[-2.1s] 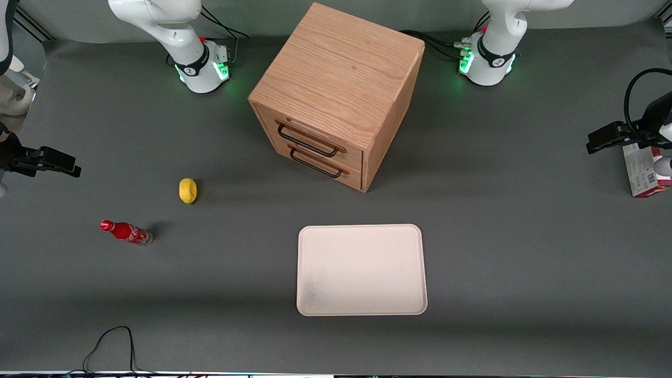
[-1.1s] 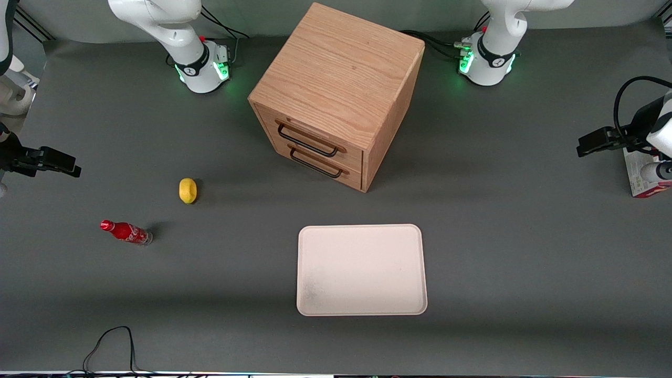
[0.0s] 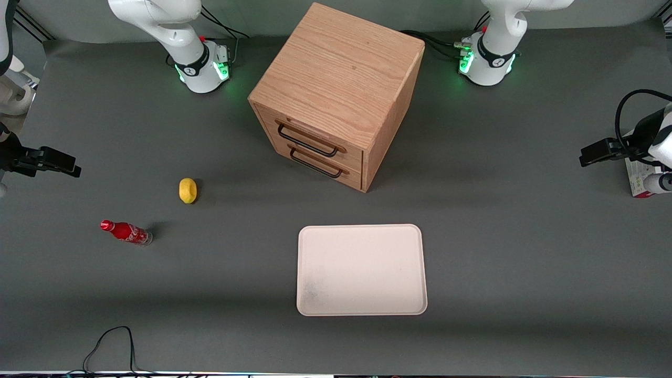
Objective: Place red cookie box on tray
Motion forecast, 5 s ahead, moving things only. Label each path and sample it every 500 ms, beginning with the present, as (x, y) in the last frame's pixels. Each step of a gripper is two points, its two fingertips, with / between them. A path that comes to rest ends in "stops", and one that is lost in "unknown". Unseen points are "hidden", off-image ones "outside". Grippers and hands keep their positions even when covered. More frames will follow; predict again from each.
gripper: (582, 162)/(627, 157) (590, 163)/(635, 156) (628, 160)/outside outside outside outside (663, 138)/outside (633, 148)/(664, 149) (627, 153)/(658, 153) (637, 155)/(659, 156) (646, 155)/(647, 155)

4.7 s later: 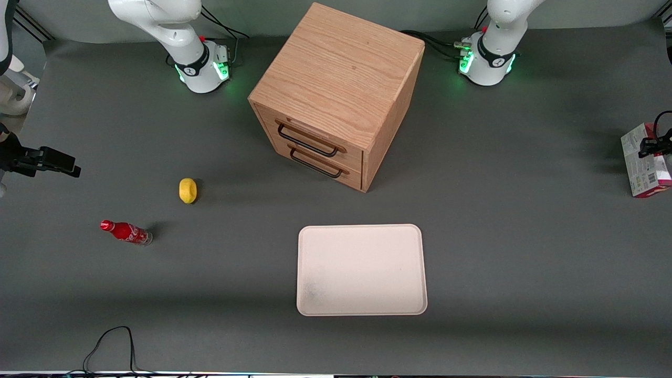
red and white cookie box: (647, 160) (648, 160) (670, 161) (622, 172) (570, 184) (518, 197) (481, 219) (444, 240) (416, 259) (416, 265) (416, 266)
gripper: (641, 155)/(653, 156) (646, 155)/(648, 155) outside outside (628, 166)/(630, 166) (514, 191)/(516, 191) (459, 211)/(461, 211) (411, 235)/(413, 235) (414, 255)/(415, 255) (415, 261)/(416, 261) (412, 262)/(418, 262)

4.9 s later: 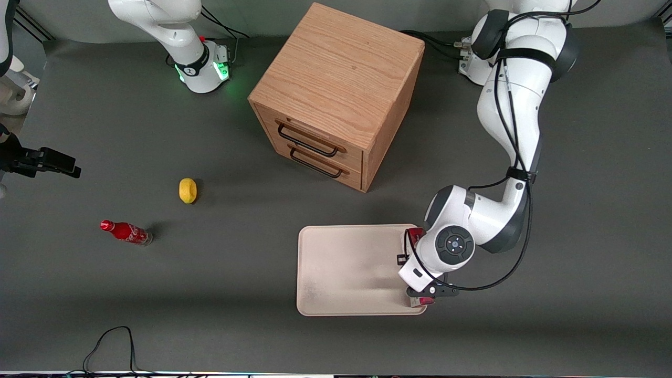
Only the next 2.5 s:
gripper: (414, 262)/(416, 262) (403, 263)/(428, 262) (422, 257)/(455, 254) (486, 236)/(524, 232) (558, 200)/(600, 195) (576, 169)/(619, 162)

